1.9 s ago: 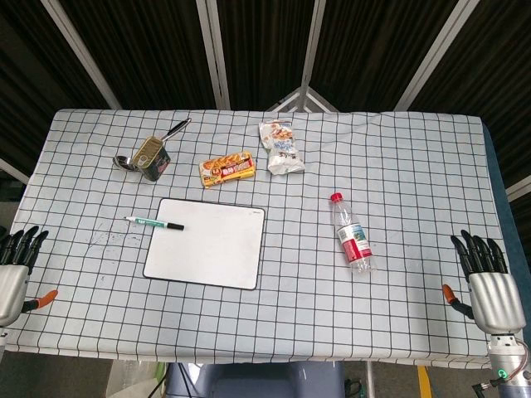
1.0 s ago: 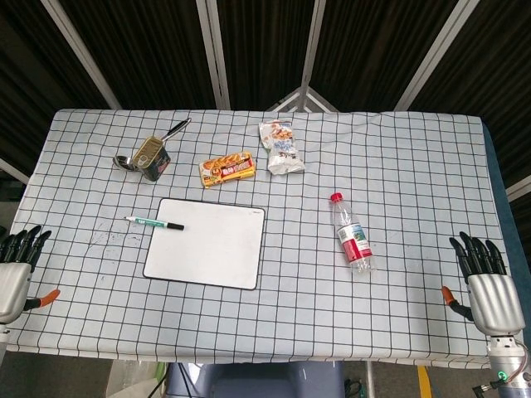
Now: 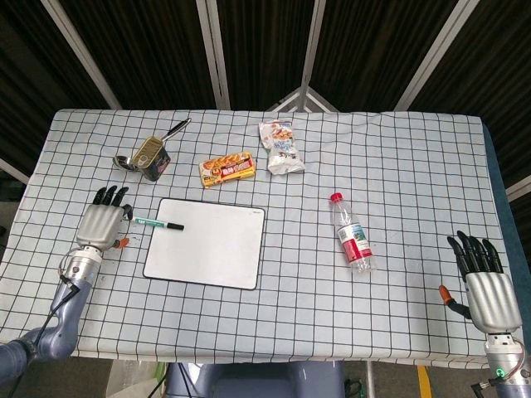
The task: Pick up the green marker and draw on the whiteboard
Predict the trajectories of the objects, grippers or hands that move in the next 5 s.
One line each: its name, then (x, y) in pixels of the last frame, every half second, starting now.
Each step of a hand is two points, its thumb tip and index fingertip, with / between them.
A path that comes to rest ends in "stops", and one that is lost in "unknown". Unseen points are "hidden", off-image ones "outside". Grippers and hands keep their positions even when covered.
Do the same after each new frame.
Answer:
green marker with black cap: (154, 223) (154, 223) (154, 223) (159, 221) (179, 220) (210, 226) (234, 234) stops
left robot hand: (128, 240)/(130, 218) (152, 229)/(154, 214) (157, 227)/(160, 216) (162, 225)/(164, 216) (183, 224)/(183, 216) (214, 230)/(212, 222) (236, 237)/(235, 230) stops

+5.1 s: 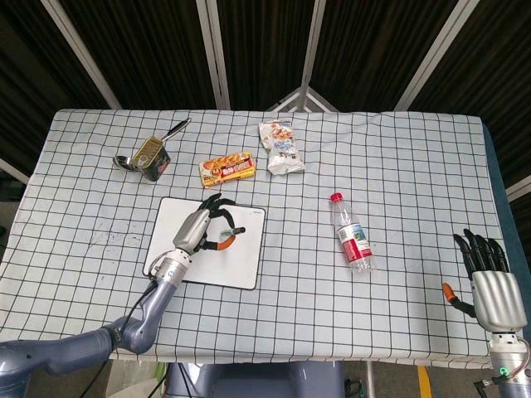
green marker with black cap: (231, 232) (230, 231) (230, 235) (231, 235) (232, 234) (232, 234) (231, 233) (231, 236) (229, 236) (210, 226) (199, 210)
left robot hand: (234, 235)/(232, 228) (232, 235)/(231, 227) (232, 238)/(231, 231) (233, 238)/(232, 231) (235, 238)/(233, 231) (234, 237)/(232, 230) (233, 237)/(231, 229) (233, 240)/(231, 232) (231, 240)/(231, 232) (212, 229)/(211, 221) (202, 213)/(200, 206)

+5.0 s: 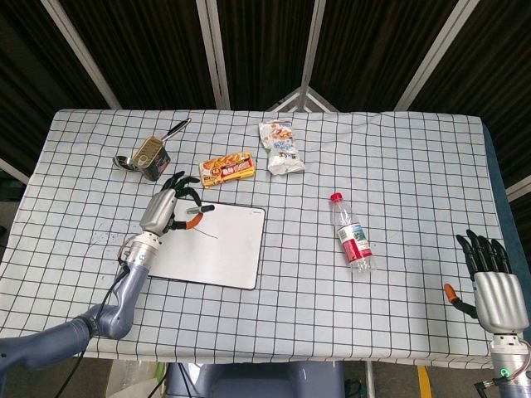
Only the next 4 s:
green marker with black cap: (199, 210) (217, 230) (219, 230) (217, 232) (206, 237) (194, 234) (171, 225) (145, 231) (148, 232)
left robot hand: (202, 213)/(200, 206) (219, 233)/(217, 225) (221, 234)/(219, 226) (219, 235)/(217, 228) (207, 240)/(206, 232) (196, 237)/(194, 229) (173, 229)/(172, 221) (142, 235)/(145, 224) (141, 241)/(147, 214)

